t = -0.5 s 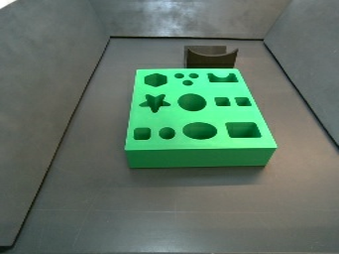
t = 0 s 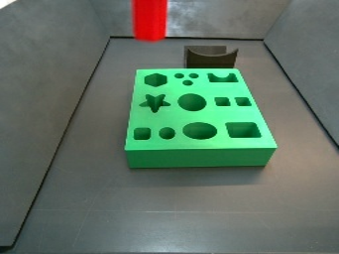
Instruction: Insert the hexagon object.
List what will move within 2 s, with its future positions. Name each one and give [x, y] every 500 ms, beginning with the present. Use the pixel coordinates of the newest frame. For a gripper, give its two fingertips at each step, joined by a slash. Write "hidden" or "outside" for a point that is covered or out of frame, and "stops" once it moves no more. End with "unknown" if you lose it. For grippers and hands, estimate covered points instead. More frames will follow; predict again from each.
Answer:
red hexagonal peg: [149, 12] [152, 30] [155, 48] [156, 56] [155, 63]
robot gripper: outside outside [142, 47]/[167, 56] [142, 48]/[168, 57] [140, 61]/[167, 68]

